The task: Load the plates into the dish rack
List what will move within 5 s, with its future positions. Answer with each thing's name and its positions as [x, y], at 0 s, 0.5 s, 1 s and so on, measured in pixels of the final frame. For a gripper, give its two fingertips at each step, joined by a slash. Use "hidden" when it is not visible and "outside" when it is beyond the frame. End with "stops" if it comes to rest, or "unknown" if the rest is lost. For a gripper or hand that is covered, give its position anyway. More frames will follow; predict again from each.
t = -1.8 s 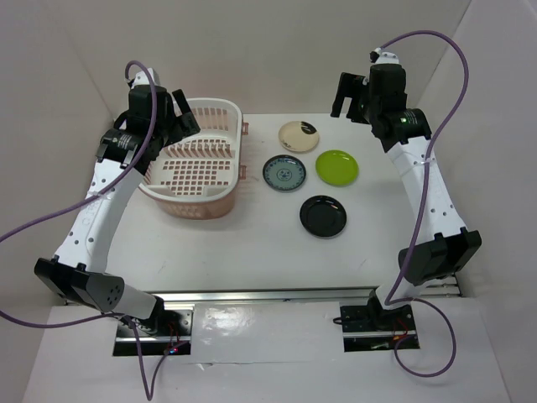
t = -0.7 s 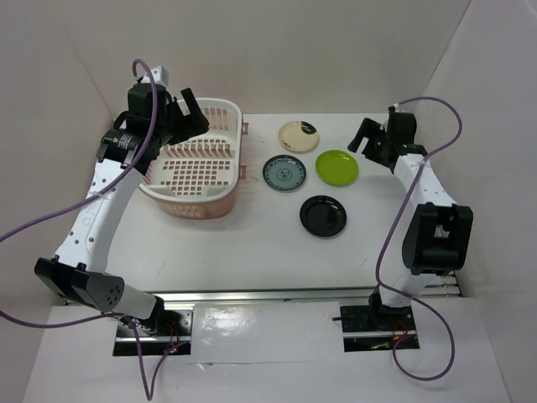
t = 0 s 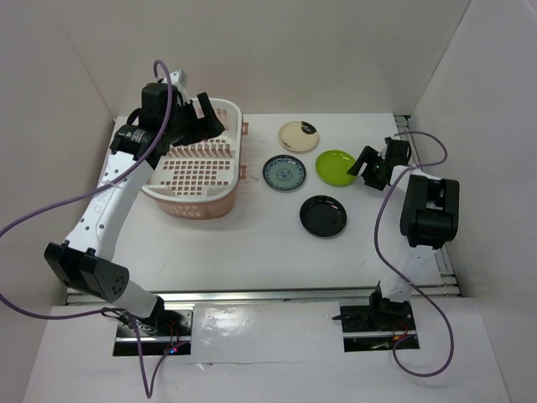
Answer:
green plate: [337, 168] [337, 168] [336, 166] [334, 164] [327, 135] [289, 130] [279, 128] [260, 129] [214, 118] hidden hidden
robot's left gripper: [197, 134]/[223, 127] [198, 134]/[224, 127] [197, 134]/[224, 127] [199, 132]/[226, 125] [225, 124]/[250, 118] [253, 123]/[274, 121] [258, 122]/[260, 121] [246, 122]/[247, 122] [192, 111]/[193, 110] [142, 97]/[144, 97] [157, 115]/[158, 115]
robot's right gripper: [349, 172]/[366, 182] [349, 168]/[362, 176] [350, 170]/[353, 171] [354, 168]/[354, 168] [354, 130]/[354, 130] [303, 126]/[303, 126] [298, 124]/[298, 124] [289, 118]/[299, 121] [304, 121]/[318, 128] [300, 130]/[313, 138] [297, 137]/[310, 146]

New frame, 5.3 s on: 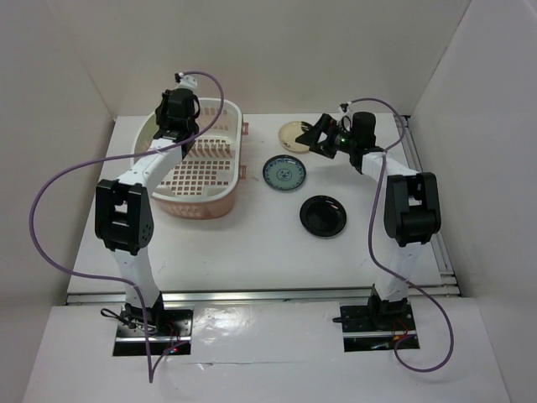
robot's left gripper: [158, 110]/[159, 111] [161, 127]/[162, 128] [161, 125]/[162, 125] [162, 130]/[163, 131] [164, 135]/[165, 135] [164, 135]/[165, 135] [164, 134]/[166, 134] [158, 135]/[167, 136] [154, 126]/[178, 128] [180, 99]/[208, 100] [193, 119]/[219, 117]
robot's right gripper: [296, 140]/[309, 148] [295, 137]/[308, 145] [294, 139]/[306, 147] [294, 139]/[306, 147] [294, 139]/[306, 147] [294, 139]/[306, 147] [294, 139]/[305, 147] [294, 139]/[305, 148] [296, 139]/[308, 148] [318, 141]/[334, 151] [314, 139]/[328, 147]

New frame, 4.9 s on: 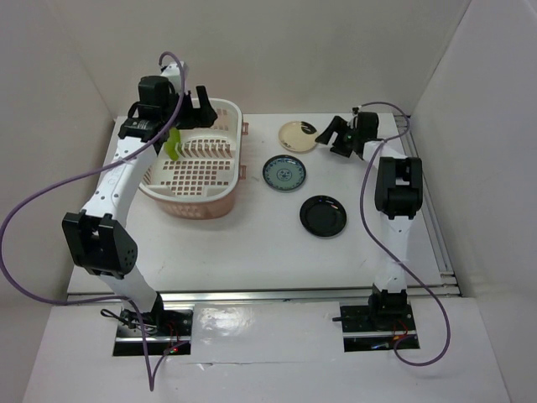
cream plate with dark patch: [299, 136] [298, 136] [298, 137] [307, 142] [301, 120] [273, 129] [271, 131] [263, 130] [253, 128] hidden hidden
robot's left gripper: [191, 116]/[216, 115] [203, 126]/[230, 127] [201, 128]/[228, 130] [205, 130]/[232, 132] [216, 125]/[242, 127] [231, 127]/[255, 130] [237, 127]/[253, 130] [248, 125]/[248, 125] [221, 117]/[221, 117] [179, 103]/[179, 103] [166, 113]/[166, 113]
robot's right gripper: [315, 141]/[330, 150] [309, 137]/[318, 142] [312, 144]/[312, 144] [321, 150]/[321, 150] [320, 129]/[320, 129] [292, 128]/[292, 128] [289, 128]/[289, 128] [284, 130]/[286, 131] [283, 124]/[293, 128] [285, 126]/[296, 131] [286, 129]/[296, 134]

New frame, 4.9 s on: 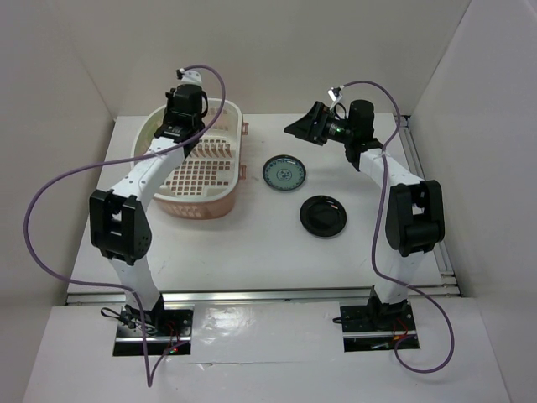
robot's left gripper: [168, 111]/[168, 111] [172, 121]/[172, 121] [174, 124]/[174, 124] [171, 125]/[171, 125] [175, 130]/[175, 130] [176, 134]/[178, 134] [172, 133]/[183, 135] [168, 123]/[195, 124] [180, 107]/[209, 105] [184, 113]/[212, 111] [182, 113]/[211, 111]
robot's right gripper: [286, 129]/[296, 134] [285, 129]/[296, 134] [285, 129]/[296, 134] [285, 129]/[295, 135] [285, 129]/[295, 135] [285, 129]/[295, 135] [285, 129]/[295, 135] [296, 139]/[313, 145] [306, 165]/[321, 172] [294, 170]/[304, 175] [298, 175]/[298, 175]

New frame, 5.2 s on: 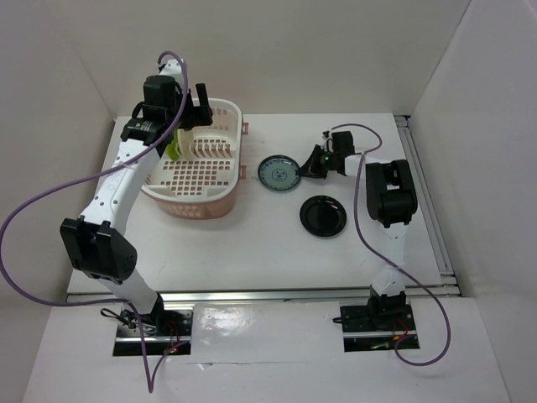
blue patterned plate: [279, 173] [293, 155] [299, 108] [280, 111] [265, 116] [267, 113] [260, 115] [249, 122] [238, 115] [200, 96] hidden
robot's left gripper: [183, 113]/[211, 112] [185, 115]/[213, 113] [190, 111]/[217, 110] [206, 114]/[230, 112] [219, 117]/[239, 115] [216, 117]/[237, 115] [221, 118]/[241, 117] [232, 116]/[233, 116] [221, 109]/[222, 109] [183, 92]/[184, 92] [187, 109]/[188, 109]
robot's right gripper: [298, 174]/[298, 174] [313, 157]/[313, 157] [324, 110]/[324, 110] [297, 116]/[297, 116] [284, 117]/[284, 117] [298, 112]/[298, 112] [280, 118]/[280, 118] [273, 121]/[273, 121] [268, 117]/[285, 122] [284, 126]/[303, 133] [285, 134]/[303, 141]

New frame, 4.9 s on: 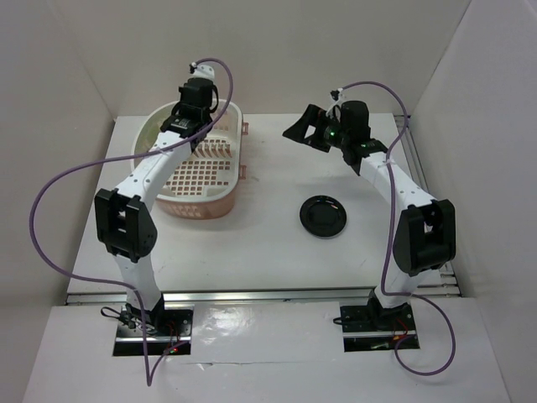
robot's left gripper: [186, 108]/[187, 108] [192, 118]/[193, 119] [195, 125]/[196, 125] [196, 123]/[197, 123] [196, 123]/[197, 123] [193, 125]/[194, 125] [197, 129]/[198, 130] [196, 131]/[202, 132] [191, 128]/[211, 131] [210, 111]/[237, 111] [258, 139]/[281, 141]
robot's right gripper: [285, 133]/[303, 140] [284, 135]/[303, 142] [282, 135]/[300, 142] [281, 135]/[299, 142] [281, 135]/[299, 142] [281, 135]/[299, 142] [281, 137]/[299, 144] [281, 137]/[298, 144] [281, 137]/[299, 144] [327, 162]/[348, 173] [335, 200]/[354, 213]

